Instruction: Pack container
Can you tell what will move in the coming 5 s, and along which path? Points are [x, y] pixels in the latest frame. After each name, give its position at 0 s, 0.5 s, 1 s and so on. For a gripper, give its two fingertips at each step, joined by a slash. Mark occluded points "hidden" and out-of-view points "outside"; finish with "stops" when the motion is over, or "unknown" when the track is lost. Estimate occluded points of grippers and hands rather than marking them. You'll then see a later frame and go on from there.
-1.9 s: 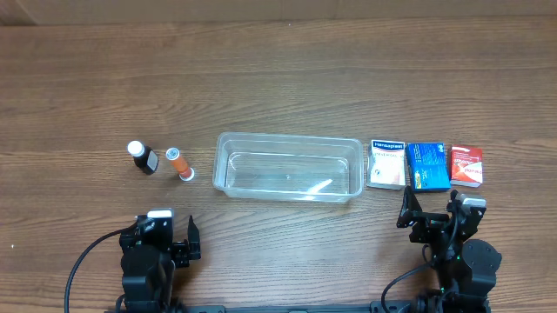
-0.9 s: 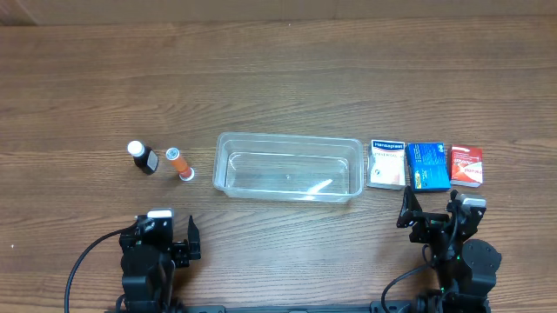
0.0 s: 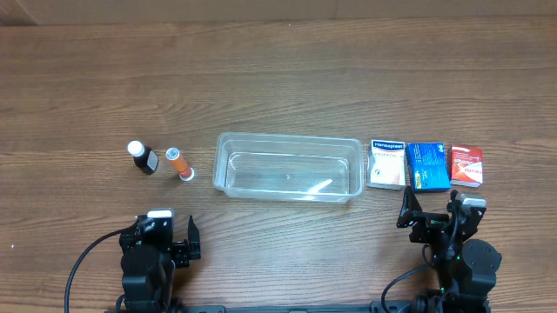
white Hansaplast box: [386, 164] [386, 164] [386, 164] [387, 165] [387, 166] [387, 168] [351, 166] [331, 160] stops
robot's right gripper: [407, 189]/[454, 193] [416, 171]/[465, 171] [385, 147]/[421, 163] [376, 146]/[416, 161] [366, 160]/[400, 171] [379, 162]/[402, 170] [363, 150]/[389, 155] [321, 161]/[348, 163] [320, 160]/[355, 163] [322, 147]/[346, 149] [342, 144]/[344, 144]

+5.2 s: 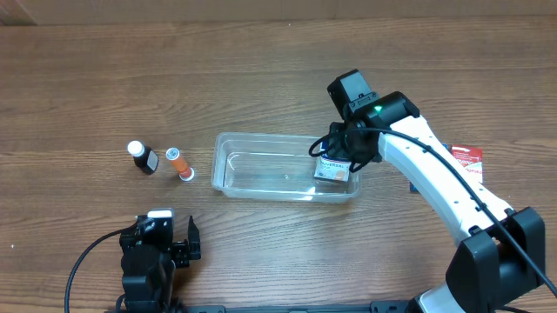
robot's right gripper: [345, 155]/[345, 155] [339, 151]/[339, 151] [338, 154]/[338, 154] [338, 193]/[338, 193] [330, 171]/[330, 171] [340, 186]/[340, 186] [324, 151]/[350, 151] [421, 113]/[470, 125] [408, 157]/[452, 164] [406, 161]/[450, 169] [406, 156]/[451, 165]

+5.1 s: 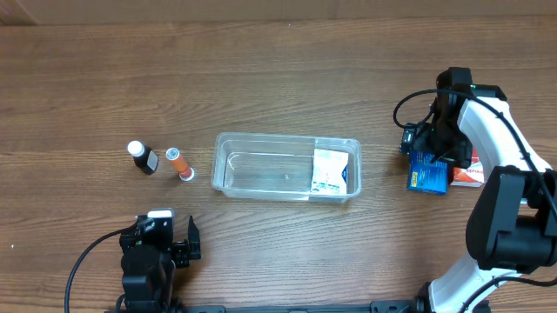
blue box: [428, 169] [424, 161] [420, 153] [392, 154] [348, 160] [304, 167] [293, 173] stops
robot's right gripper: [406, 154]/[450, 163] [406, 161]/[447, 173] [410, 166]/[439, 177] [317, 147]/[349, 147] [280, 168]/[309, 169] [278, 167]/[311, 169] [278, 167]/[316, 168] [433, 80]/[492, 103] [462, 139]/[507, 156] [454, 158]/[502, 167] [453, 167]/[489, 176]

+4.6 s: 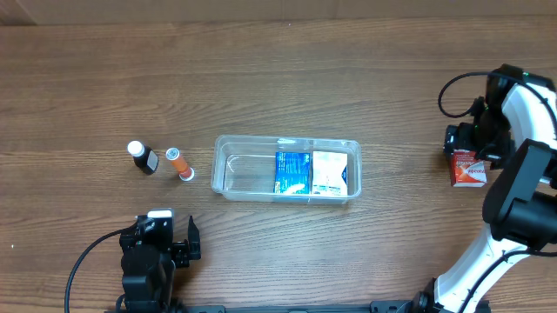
red Panadol box: [467, 166] [467, 166] [466, 167] [419, 150] [372, 133] [273, 156] [261, 164] [260, 171] stops
robot's left gripper: [143, 224]/[191, 221] [143, 224]/[191, 221] [143, 224]/[191, 221] [143, 224]/[191, 221] [143, 224]/[191, 221] [143, 224]/[191, 221] [143, 224]/[191, 221] [143, 224]/[191, 221] [143, 224]/[191, 221] [143, 224]/[191, 221] [165, 197]/[211, 204]
robot's right gripper: [449, 161]/[496, 169] [450, 166]/[488, 177] [446, 163]/[489, 180] [443, 166]/[468, 178] [343, 144]/[372, 144] [255, 176]/[282, 173] [248, 171]/[275, 169] [245, 173]/[276, 171] [339, 91]/[382, 102] [478, 69]/[523, 101] [476, 69]/[521, 100]

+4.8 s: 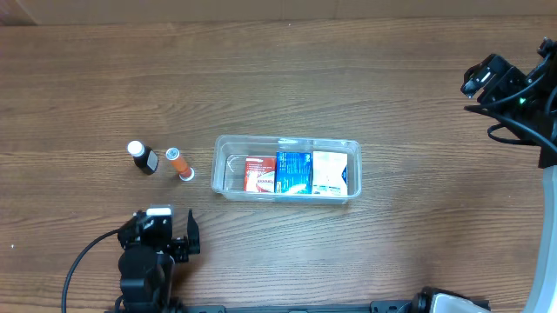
dark bottle with white cap: [144, 157] [144, 157] [144, 157] [144, 157] [144, 158] [147, 146] [177, 101] [244, 138] [244, 159] [235, 162] [234, 160]
robot's left gripper: [142, 216]/[190, 214] [127, 182]/[183, 179] [123, 143]/[175, 134] [104, 160]/[146, 142] [120, 159]/[148, 148] [136, 154]/[146, 151] [167, 75]/[180, 77] [252, 134]/[259, 142] [240, 149]/[247, 156] [235, 153]/[242, 159] [233, 144]/[247, 156]

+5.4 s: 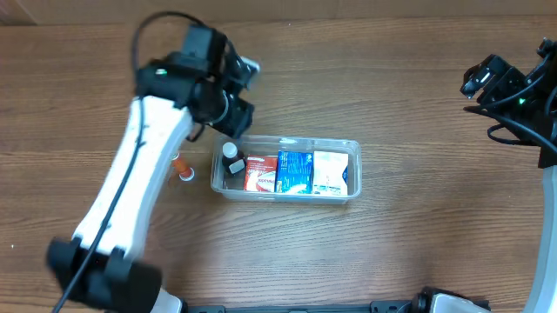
orange tube: [179, 164] [179, 164] [179, 165] [179, 167] [185, 136] [231, 160] [229, 176] hidden [226, 173] stops
robot's left gripper: [227, 114]/[250, 125] [146, 150]/[182, 146] [167, 159]/[193, 155] [173, 162]/[181, 161] [174, 126]/[186, 125] [218, 159]/[229, 160] [221, 174]/[230, 176] [215, 170]/[235, 173] [198, 158]/[245, 163] [50, 166]/[124, 140] [9, 281]/[94, 251]

